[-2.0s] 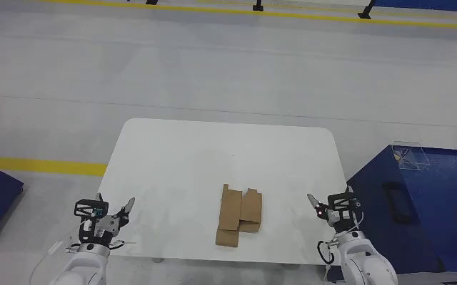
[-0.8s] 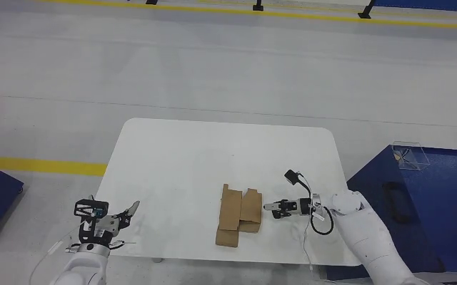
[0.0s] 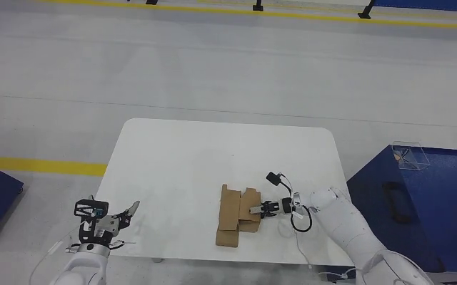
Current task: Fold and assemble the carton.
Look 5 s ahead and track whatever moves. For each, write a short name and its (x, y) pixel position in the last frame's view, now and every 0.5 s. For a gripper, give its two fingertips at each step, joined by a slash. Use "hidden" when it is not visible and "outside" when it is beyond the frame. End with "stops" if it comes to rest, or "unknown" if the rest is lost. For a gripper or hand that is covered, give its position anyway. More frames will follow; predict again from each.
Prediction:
brown cardboard carton: (237, 213) (236, 199) (235, 195) (234, 192) (230, 183) (244, 195) (255, 204) (273, 196) (315, 149) (307, 138) (328, 151)
robot's right gripper: (249, 211)/(255, 212) (245, 194)/(245, 194) (244, 190)/(244, 190) (243, 190)/(243, 190) (249, 186)/(249, 186) (277, 209)/(277, 208) (277, 209)/(277, 208) (312, 201)/(311, 201) (293, 159)/(293, 159) (270, 157)/(270, 157) (357, 154)/(356, 155)

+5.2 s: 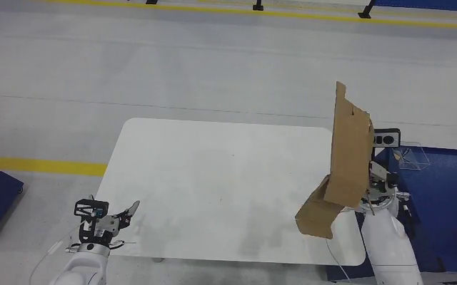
brown cardboard carton: (345, 163) (333, 155) (320, 146) (391, 102) (349, 137) (336, 144) (338, 138) (341, 132) (306, 160) (326, 140) (405, 120)
robot's right gripper: (369, 166)/(368, 166) (317, 170)/(317, 170) (324, 170)/(323, 170) (408, 135)/(409, 134) (368, 158)/(369, 157) (336, 188)/(337, 187) (431, 169)/(432, 169) (351, 158)/(351, 157) (330, 179)/(329, 179) (348, 163)/(347, 163) (403, 134)/(402, 135)

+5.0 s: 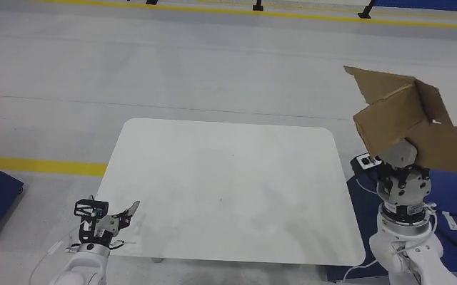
brown cardboard carton: (405, 120) (403, 123) (401, 127) (405, 172) (299, 179) (282, 186) (248, 206) (219, 225) (200, 240) (197, 239) (199, 231)
robot's left gripper: (93, 198)/(139, 203) (93, 198)/(139, 203) (93, 198)/(139, 203) (93, 198)/(139, 203) (93, 198)/(139, 203) (93, 198)/(139, 203) (124, 202)/(158, 204) (170, 224)/(176, 218) (185, 236)/(187, 232) (186, 237)/(186, 237) (191, 224)/(190, 224)
robot's right gripper: (403, 134)/(402, 135) (316, 171)/(316, 172) (395, 143)/(394, 144) (418, 190)/(417, 190) (317, 194)/(316, 194) (311, 194)/(310, 194) (273, 203)/(273, 203) (231, 231)/(231, 231) (215, 241)/(215, 241) (214, 241)/(213, 242) (239, 228)/(222, 228)

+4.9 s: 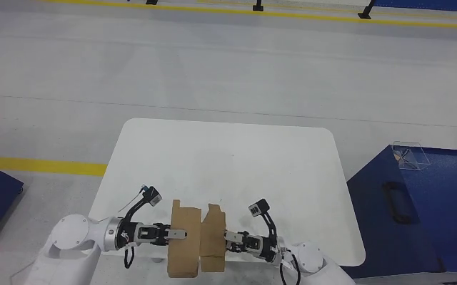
brown cardboard carton: (195, 239) (213, 199) (228, 189) (233, 193) (239, 193) (250, 192) (245, 194) (228, 212) (225, 224) (230, 221) (233, 215)
robot's left gripper: (187, 234)/(187, 234) (198, 192)/(198, 192) (215, 190)/(215, 190) (219, 194)/(219, 194) (216, 189)/(205, 188) (206, 182)/(169, 181) (203, 180)/(166, 177) (186, 169)/(160, 163) (216, 190)/(207, 183) (222, 200)/(212, 188) (222, 200)/(212, 188)
robot's right gripper: (227, 235)/(215, 239) (279, 218)/(250, 206) (258, 225)/(237, 211) (244, 226)/(231, 213) (250, 200)/(250, 200) (265, 192)/(265, 192) (262, 191)/(262, 191) (235, 219)/(235, 219) (229, 229)/(230, 229) (237, 225)/(237, 225) (237, 225)/(237, 225)

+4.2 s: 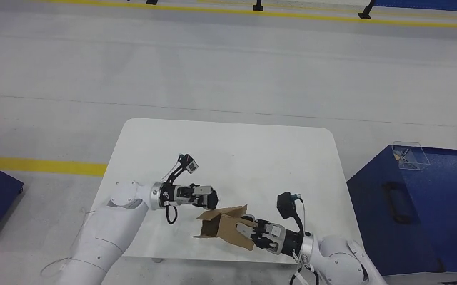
brown cardboard carton: (228, 225) (231, 219) (234, 212) (239, 208) (233, 211) (225, 213) (223, 214) (222, 214) (218, 213) (218, 202) (222, 187)
robot's left gripper: (219, 200)/(211, 188) (222, 200)/(212, 188) (221, 198)/(213, 187) (201, 194)/(202, 193) (187, 198)/(210, 206) (192, 200)/(215, 209) (197, 202)/(220, 210) (208, 205)/(220, 210) (215, 205)/(215, 205) (216, 205)/(216, 205) (224, 195)/(224, 194)
robot's right gripper: (235, 225)/(235, 225) (237, 225)/(237, 225) (239, 220)/(239, 220) (249, 210)/(249, 210) (241, 209)/(241, 209) (232, 213)/(232, 212) (232, 214)/(232, 213) (231, 215)/(231, 215) (238, 211)/(241, 202) (252, 205)/(256, 192) (271, 190)/(279, 179)

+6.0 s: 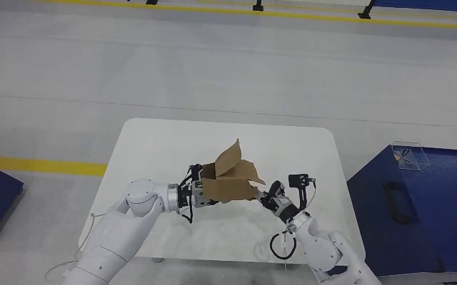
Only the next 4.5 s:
robot's right gripper: (249, 188)/(273, 185) (253, 190)/(274, 188) (259, 188)/(278, 183) (263, 181)/(285, 178) (250, 188)/(274, 182) (247, 191)/(270, 185) (256, 183)/(279, 180) (256, 180)/(280, 179) (256, 180)/(281, 180) (254, 188)/(278, 186)

